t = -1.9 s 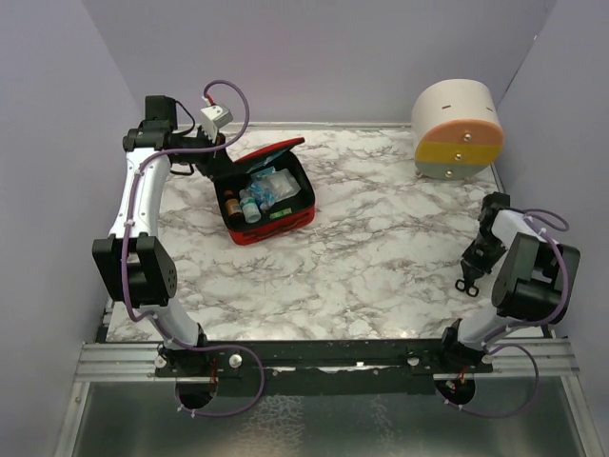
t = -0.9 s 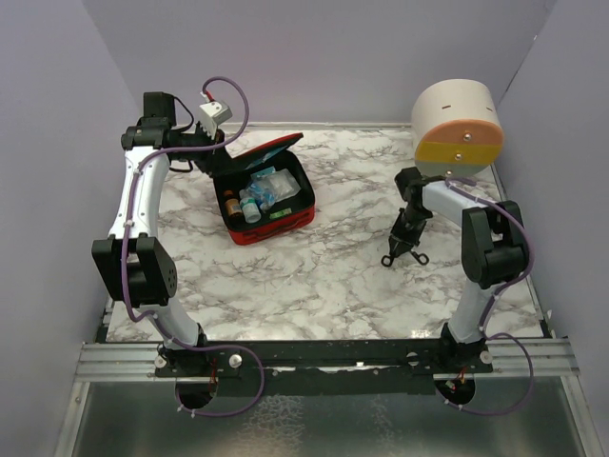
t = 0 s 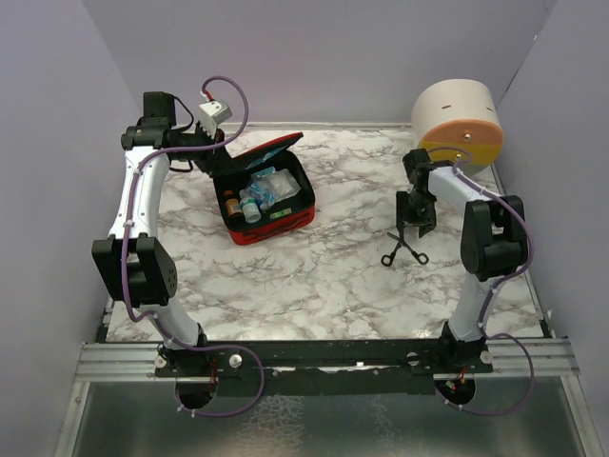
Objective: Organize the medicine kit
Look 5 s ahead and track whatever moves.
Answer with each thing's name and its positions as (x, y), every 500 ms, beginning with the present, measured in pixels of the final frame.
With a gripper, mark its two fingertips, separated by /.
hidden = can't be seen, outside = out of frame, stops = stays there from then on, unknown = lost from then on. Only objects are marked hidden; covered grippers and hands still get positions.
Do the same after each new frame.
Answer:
robot's right gripper: (401, 234)/(419, 236) (397, 246)/(415, 248) (403, 249)/(404, 249) (400, 250)/(408, 251) (391, 244)/(423, 249) (389, 221)/(420, 229) (389, 258)/(417, 265) (384, 260)/(409, 267) (384, 260)/(409, 267) (382, 256)/(407, 262) (382, 255)/(407, 261)

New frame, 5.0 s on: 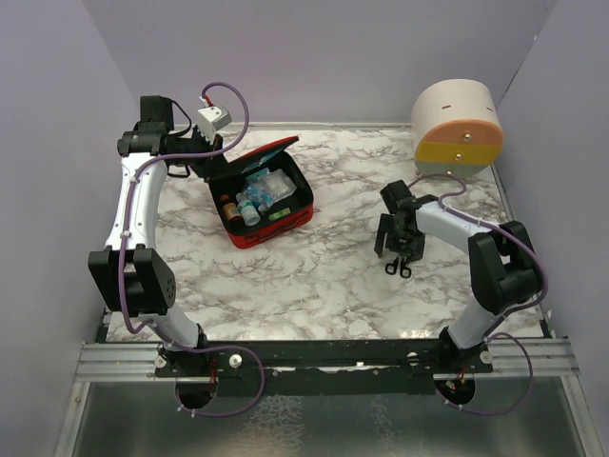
black-handled scissors: (399, 260) (396, 260) (393, 262) (392, 262) (393, 257) (384, 223) (362, 198) (337, 181) (315, 185) (293, 189) (281, 186)
robot's right gripper: (382, 255)/(406, 261) (384, 259)/(404, 265) (388, 262)/(401, 266) (391, 263)/(398, 266) (392, 260)/(399, 262) (382, 219)/(389, 220) (359, 191)/(366, 192) (331, 181)/(338, 182) (311, 187)/(317, 188) (292, 193)/(296, 196) (278, 188)/(281, 192)

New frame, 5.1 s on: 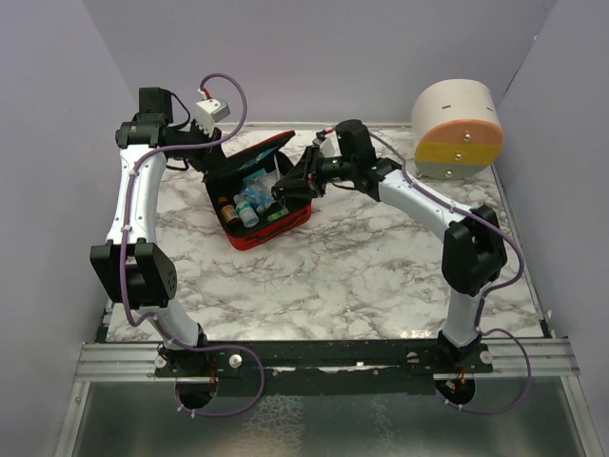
black-handled scissors: (280, 186) (265, 186) (257, 183) (249, 179) (246, 171) (243, 167) hidden hidden hidden hidden hidden
robot's right gripper: (276, 189)/(279, 194) (263, 188)/(265, 194) (255, 186)/(256, 192) (248, 182)/(249, 189) (244, 171)/(245, 178) (243, 161)/(243, 168) (244, 157)/(243, 164) (241, 153)/(240, 159) (240, 155)/(240, 155) (236, 147)/(236, 147) (250, 159)/(251, 160)

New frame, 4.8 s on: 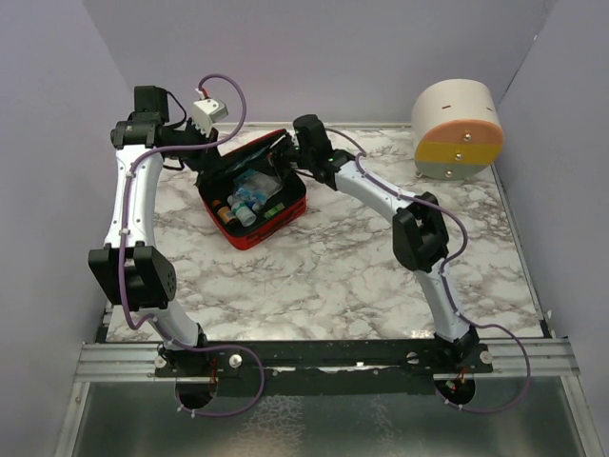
red first aid kit case: (252, 191) (255, 197) (258, 202) (257, 203) (255, 203) (255, 203) (255, 203) (256, 203) (257, 204) (262, 204) (270, 205)
robot's left gripper: (223, 162)/(224, 164) (224, 165)/(225, 166) (227, 190)/(235, 201) (207, 183)/(229, 196) (195, 186)/(220, 186) (196, 186)/(221, 185) (199, 193)/(223, 190) (197, 199)/(222, 196) (206, 201)/(214, 200) (224, 179)/(226, 179) (259, 160)/(261, 160)
robot's right gripper: (247, 165)/(248, 166) (267, 133)/(269, 136) (298, 145)/(301, 148) (296, 150)/(299, 153) (303, 179)/(313, 184) (305, 161)/(316, 166) (300, 169)/(309, 173) (290, 174)/(298, 178) (293, 184)/(294, 185) (306, 206)/(307, 206) (288, 235)/(288, 235)

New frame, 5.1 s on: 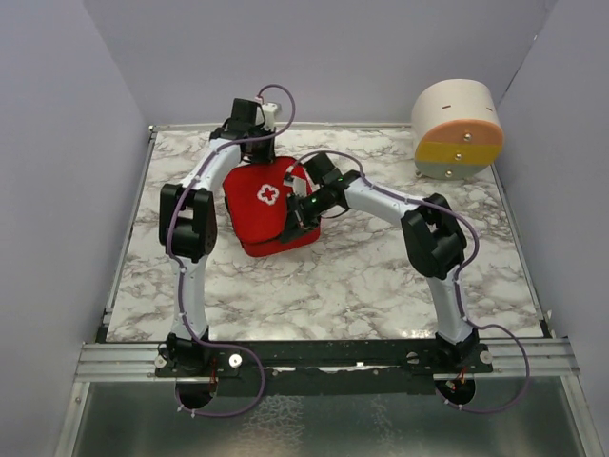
robot's left gripper: (273, 160)/(275, 160) (296, 162)/(300, 163) (275, 148)/(293, 153) (233, 171)/(253, 174) (231, 180)/(251, 184) (231, 182)/(251, 186) (232, 183)/(252, 187) (232, 188)/(251, 192) (229, 198)/(247, 202) (233, 203)/(249, 206) (236, 215)/(249, 217)
robot's right gripper: (282, 241)/(283, 241) (279, 246)/(280, 246) (301, 227)/(308, 227) (337, 217)/(344, 213) (336, 228)/(337, 220) (325, 227)/(326, 219) (322, 231)/(322, 227) (323, 230)/(323, 229) stops

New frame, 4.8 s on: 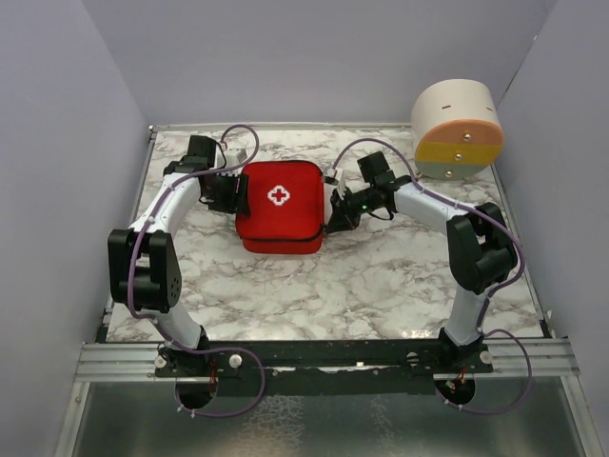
red first aid kit case: (280, 208) (284, 208) (284, 215) (282, 223) (280, 232) (278, 238) (282, 235) (288, 230) (299, 221) (299, 221) (301, 215)
robot's left gripper: (235, 211)/(249, 213) (245, 215)/(246, 215) (246, 210)/(247, 210) (245, 208)/(246, 208) (245, 206)/(246, 206) (247, 205)/(248, 206) (253, 200)/(254, 200) (263, 192)/(264, 192) (267, 189)/(268, 190) stops
robot's right gripper: (327, 229)/(327, 228) (329, 231)/(329, 230) (317, 250)/(317, 249) (301, 263)/(301, 262) (279, 276)/(279, 276) (261, 285)/(260, 284) (256, 282)/(256, 281) (258, 282)/(258, 272) (294, 253)/(296, 239) (307, 241)/(307, 227) (310, 264)/(309, 252)

